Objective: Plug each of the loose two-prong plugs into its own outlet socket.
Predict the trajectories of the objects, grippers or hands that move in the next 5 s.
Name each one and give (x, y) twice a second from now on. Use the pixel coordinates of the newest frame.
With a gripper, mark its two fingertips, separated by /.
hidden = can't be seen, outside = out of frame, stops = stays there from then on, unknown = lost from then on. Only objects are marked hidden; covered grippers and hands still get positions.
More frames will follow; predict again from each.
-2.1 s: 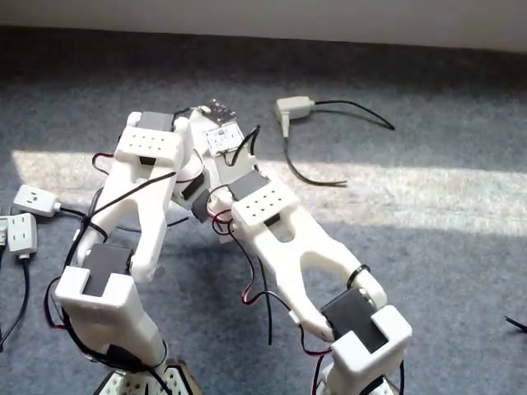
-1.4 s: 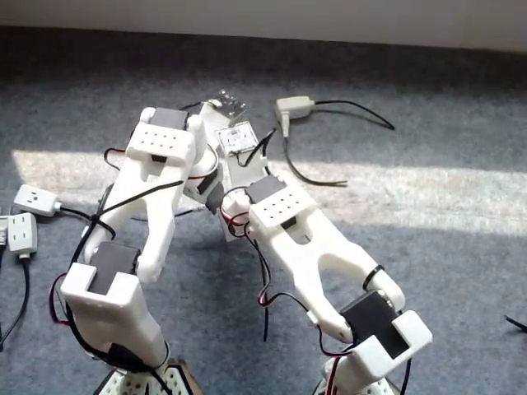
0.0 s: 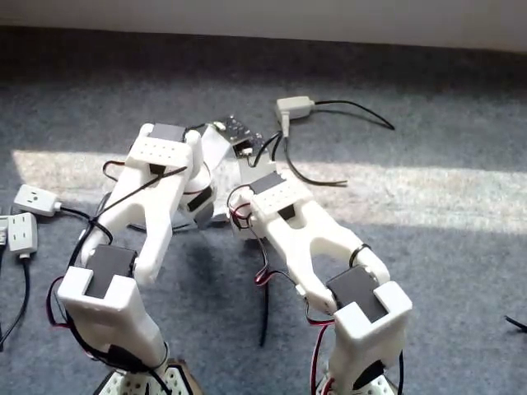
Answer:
white two-prong plug with black cord: (217, 215) (217, 214) (221, 213) (228, 212) (228, 212) (236, 211) (240, 196) (244, 180) (248, 164) (268, 180) (281, 169)
left gripper: (200, 216)/(202, 229) (200, 216)/(201, 228) (203, 217)/(205, 228) (210, 217)/(212, 228) (210, 217)/(212, 228) (221, 212)/(225, 222) (228, 197)/(233, 205) (234, 182)/(242, 188) (241, 167)/(250, 171) (263, 182)/(272, 187) (273, 171)/(281, 177)
right gripper: (249, 222)/(273, 215) (248, 222)/(273, 215) (261, 219)/(284, 213) (300, 209)/(317, 207) (343, 206)/(357, 207) (347, 211)/(361, 213) (348, 210)/(362, 213) (349, 209)/(363, 212) (350, 208)/(364, 211) (347, 201)/(361, 205) (327, 202)/(340, 204)

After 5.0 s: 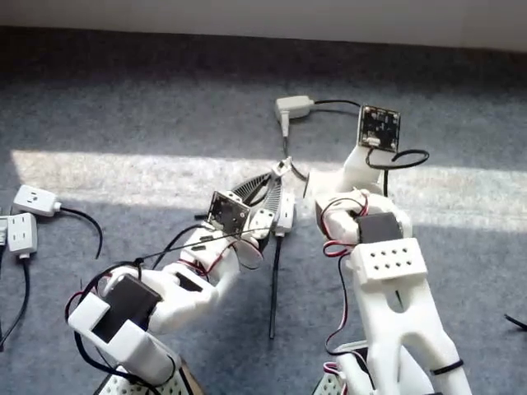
white two-prong plug with black cord: (281, 169) (287, 186) hidden hidden (292, 156) (290, 157) (285, 159) (280, 162) (278, 165) (293, 158) (374, 183)
left gripper: (273, 171)/(281, 177) (285, 180)/(291, 183) (287, 183)/(294, 187) (286, 187)/(293, 192) (261, 166)/(267, 169) (224, 128)/(230, 128) (212, 125)/(219, 126) (201, 123)/(208, 124) (197, 123)/(203, 123) stops
right gripper: (327, 202)/(340, 204) (312, 201)/(325, 202) (305, 198)/(318, 199) (303, 197)/(316, 197) (314, 195)/(327, 196) (320, 189)/(335, 190) (308, 178)/(323, 179) (296, 167)/(311, 168) (292, 161)/(304, 162) (307, 152)/(316, 154) (387, 173)/(396, 176)

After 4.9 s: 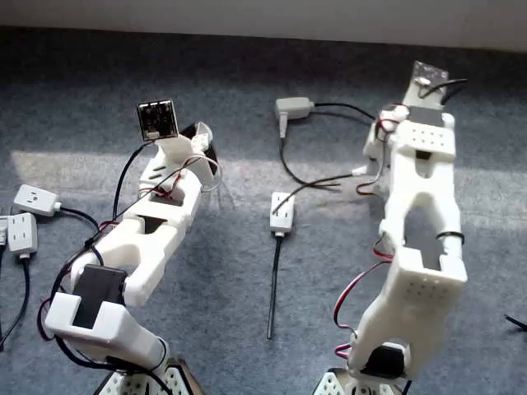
white two-prong plug with black cord: (364, 170) (417, 235) (419, 234) (418, 235) (417, 235) (418, 237) (420, 238) (421, 237) (424, 218) (428, 197) (415, 164)
right gripper: (377, 164)/(386, 167) (425, 208)/(437, 210) (443, 215)/(451, 210) (432, 225)/(438, 215) (422, 235)/(427, 221) (425, 243)/(427, 230) (428, 245)/(429, 232) (429, 245)/(432, 233) (431, 228)/(437, 218) (431, 210)/(441, 202) (410, 178)/(420, 179)

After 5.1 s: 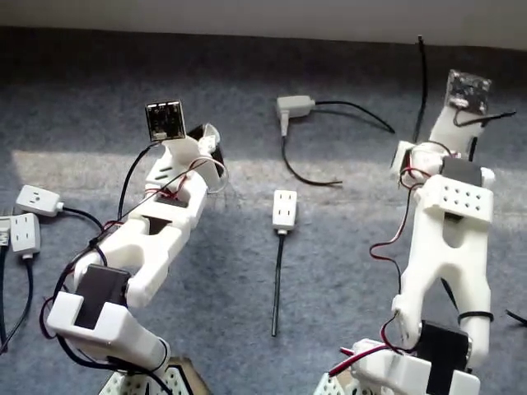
white two-prong plug with black cord: (412, 156) (487, 235) (487, 235) (487, 235) hidden hidden (490, 233) (490, 234) (490, 235) (486, 184) hidden
left gripper: (203, 124)/(210, 125) (203, 124)/(210, 125) (203, 124)/(210, 125) (203, 124)/(210, 125) (203, 124)/(210, 125) (203, 124)/(210, 125) (203, 124)/(210, 125) (203, 124)/(210, 125) (203, 124)/(210, 125) (203, 124)/(210, 125) (230, 130)/(236, 132)
right gripper: (404, 170)/(415, 174) (470, 253)/(480, 260) (465, 264)/(475, 271) (462, 263)/(473, 270) (460, 262)/(471, 269) (458, 261)/(469, 268) (457, 259)/(467, 266) (455, 259)/(466, 265) (456, 260)/(466, 266) (456, 217)/(466, 224) (397, 157)/(406, 163)

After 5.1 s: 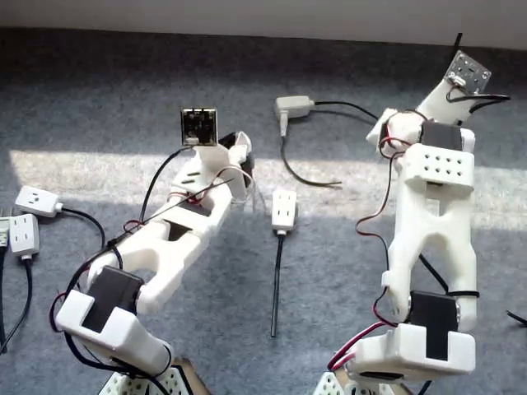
left gripper: (236, 132)/(243, 133) (280, 148)/(286, 150) (326, 157)/(331, 160) (326, 162)/(332, 165) (326, 165)/(332, 168) (323, 163)/(331, 167) (324, 166)/(331, 169) (332, 172)/(339, 177) stops
right gripper: (382, 144)/(391, 151) (359, 139)/(368, 146) (336, 146)/(346, 151) (329, 153)/(339, 158) (324, 160)/(335, 164) (330, 162)/(341, 166) (328, 167)/(339, 170) (333, 176)/(343, 179) (334, 179)/(344, 181) stops

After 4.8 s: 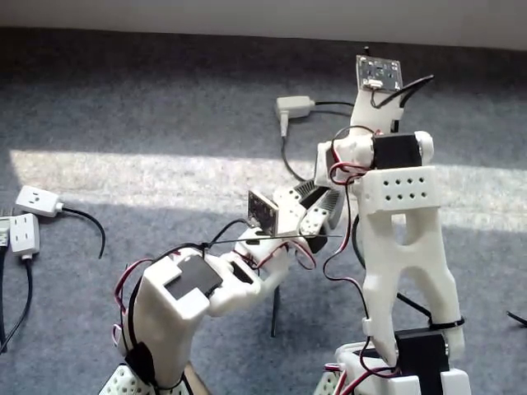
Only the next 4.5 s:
left gripper: (335, 175)/(343, 180) (327, 168)/(335, 172) (311, 152)/(317, 155) (276, 145)/(281, 146) (236, 141)/(242, 141) (197, 137)/(202, 136) (189, 137)/(194, 135) stops
right gripper: (334, 182)/(345, 184) (334, 174)/(344, 176) (345, 162)/(355, 164) (329, 170)/(340, 170) (306, 182)/(316, 181) (282, 194)/(293, 191) (279, 190)/(290, 187) (280, 182)/(291, 179) (281, 188)/(291, 186) (281, 199)/(291, 196)

